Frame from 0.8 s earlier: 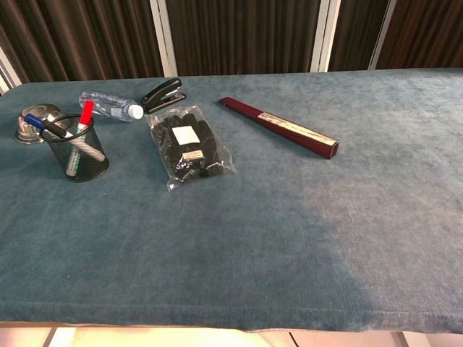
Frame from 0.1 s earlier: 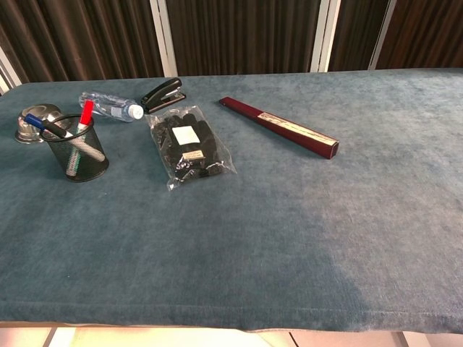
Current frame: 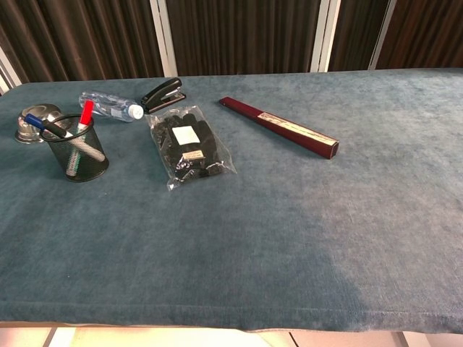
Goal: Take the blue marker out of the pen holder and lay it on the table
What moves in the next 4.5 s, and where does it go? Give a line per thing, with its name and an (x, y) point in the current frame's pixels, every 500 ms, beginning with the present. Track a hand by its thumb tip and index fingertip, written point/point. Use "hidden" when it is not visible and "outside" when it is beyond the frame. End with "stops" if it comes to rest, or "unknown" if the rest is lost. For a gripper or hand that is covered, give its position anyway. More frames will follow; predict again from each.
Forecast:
blue-capped white marker: (63, 137) (63, 137) (63, 137) (63, 137) (52, 127) (46, 80) (99, 83) (133, 120) (133, 163) (121, 176)
left robot hand: outside (30, 130)/(36, 109) (36, 130)/(38, 114) (39, 129)/(34, 118) (29, 116)/(18, 103) (22, 67)/(8, 49) (84, 74)/(74, 57) (129, 115)/(126, 100) (133, 128)/(141, 86) outside

